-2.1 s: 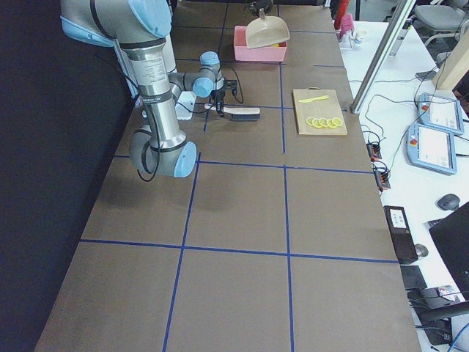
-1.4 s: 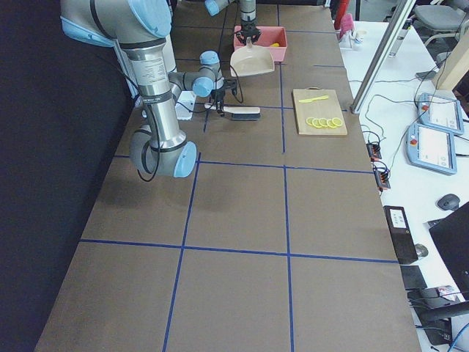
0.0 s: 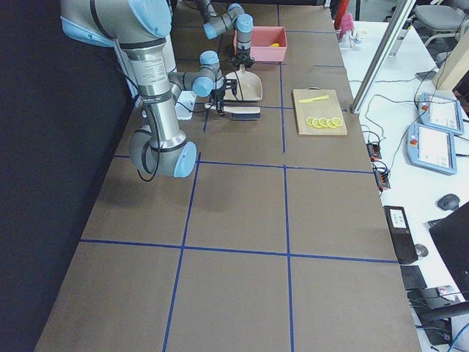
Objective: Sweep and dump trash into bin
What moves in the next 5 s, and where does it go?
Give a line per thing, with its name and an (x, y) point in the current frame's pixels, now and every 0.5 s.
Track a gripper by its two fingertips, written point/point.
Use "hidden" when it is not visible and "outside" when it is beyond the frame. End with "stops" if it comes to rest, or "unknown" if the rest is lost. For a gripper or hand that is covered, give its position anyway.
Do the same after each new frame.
beige hand brush with dark bristles: (239, 112) (239, 112) (239, 112) (239, 112) (239, 112) (239, 112) (245, 112) (254, 113) (259, 137) (265, 160) (270, 183)
robot's left gripper: (243, 74)/(238, 74) (242, 76)/(237, 76) (242, 78)/(237, 77) (247, 78)/(235, 77) (253, 68)/(238, 69) (262, 50)/(248, 53) (276, 25)/(264, 31) (270, 6)/(263, 14) outside/(260, 3) outside outside
robot's right gripper: (223, 113)/(223, 116) (223, 113)/(223, 116) (223, 113)/(223, 116) (223, 113)/(223, 116) (223, 113)/(222, 116) (223, 114)/(223, 117) (226, 114)/(226, 117) (236, 115)/(236, 119) (248, 121)/(249, 125) (258, 144)/(259, 148) (250, 184)/(251, 189)

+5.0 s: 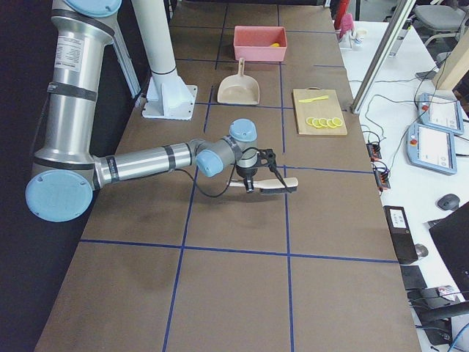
beige hand brush with dark bristles: (270, 185) (262, 198) (253, 212) (247, 219) (244, 219) (241, 218) stops
robot's right gripper: (249, 187)/(250, 192) (238, 212)/(238, 217) (231, 217)/(230, 223) (227, 216)/(226, 222) (224, 217)/(224, 222) (223, 218)/(223, 225) (225, 206)/(225, 226) (229, 211)/(231, 234) (229, 240)/(233, 266) (223, 257)/(225, 286) (224, 256)/(225, 285)

